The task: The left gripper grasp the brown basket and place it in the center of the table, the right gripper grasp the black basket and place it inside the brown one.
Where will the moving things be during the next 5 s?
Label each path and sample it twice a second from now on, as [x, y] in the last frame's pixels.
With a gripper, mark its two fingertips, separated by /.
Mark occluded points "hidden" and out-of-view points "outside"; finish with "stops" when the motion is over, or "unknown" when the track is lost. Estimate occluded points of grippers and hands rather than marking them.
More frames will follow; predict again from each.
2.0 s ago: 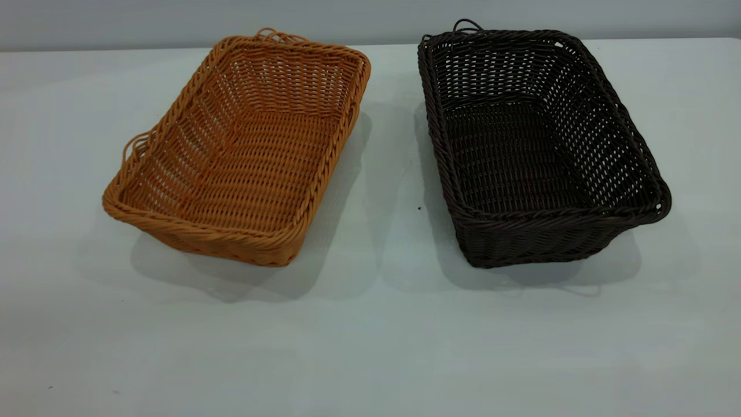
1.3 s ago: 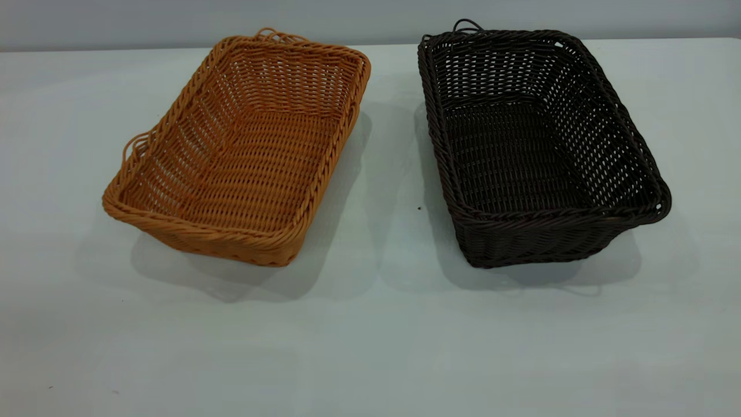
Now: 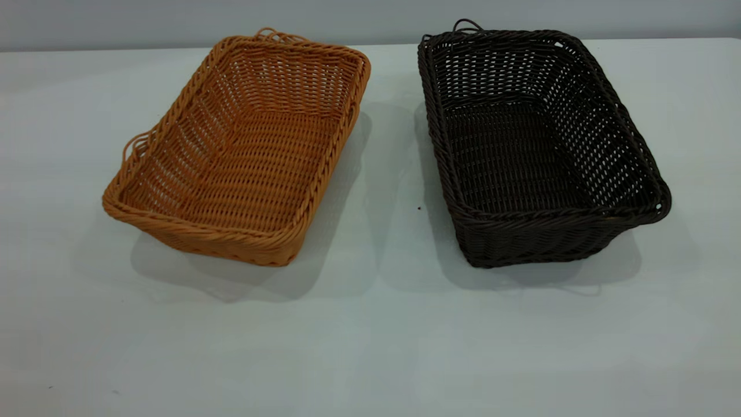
brown wicker basket: [242, 153] [242, 153] [242, 153] [242, 153] [242, 153] [242, 153] [242, 153] [251, 155] [253, 172] [291, 189] [307, 191]
black wicker basket: [535, 148] [535, 148] [535, 148] [542, 150] [543, 151] [543, 151] [542, 151] [549, 128] [580, 53] [575, 19] [570, 14]
robot's left gripper: outside outside outside outside outside [68, 60]/[115, 64] [160, 132]/[197, 136] [195, 137]/[201, 138] [209, 135]/[213, 138] [313, 132]/[313, 138] [331, 126]/[330, 138]
robot's right gripper: outside [622, 145]/[668, 147] [459, 189]/[499, 243] [484, 221]/[505, 267] [510, 223]/[528, 268] [508, 225]/[525, 267] [508, 225]/[525, 266] [516, 239]/[521, 250] [580, 134]/[584, 144] [624, 70]/[630, 79] [621, 63]/[627, 73]

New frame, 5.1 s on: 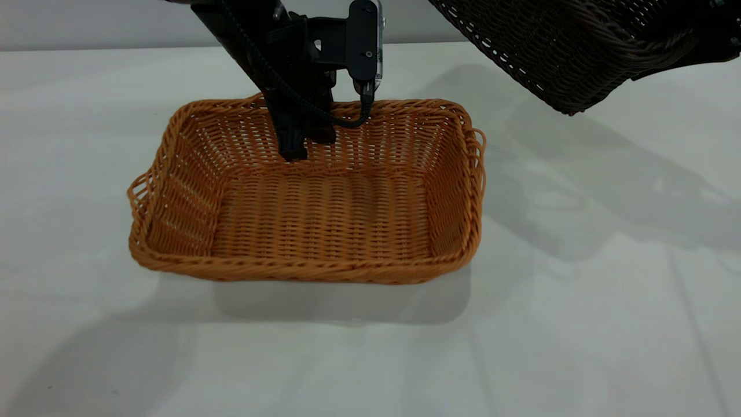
black wicker basket: [570, 14] [550, 9] [491, 34] [371, 103] [302, 151] [306, 160] stops
robot's left gripper: [332, 123]/[331, 139] [317, 40]/[316, 78] outside outside outside outside outside outside outside outside outside
robot's right gripper: [621, 63]/[627, 73] [638, 8]/[643, 18] [505, 49]/[514, 56] [428, 162]/[438, 165] [438, 184]/[453, 187] [454, 91]/[503, 92] outside outside outside outside outside

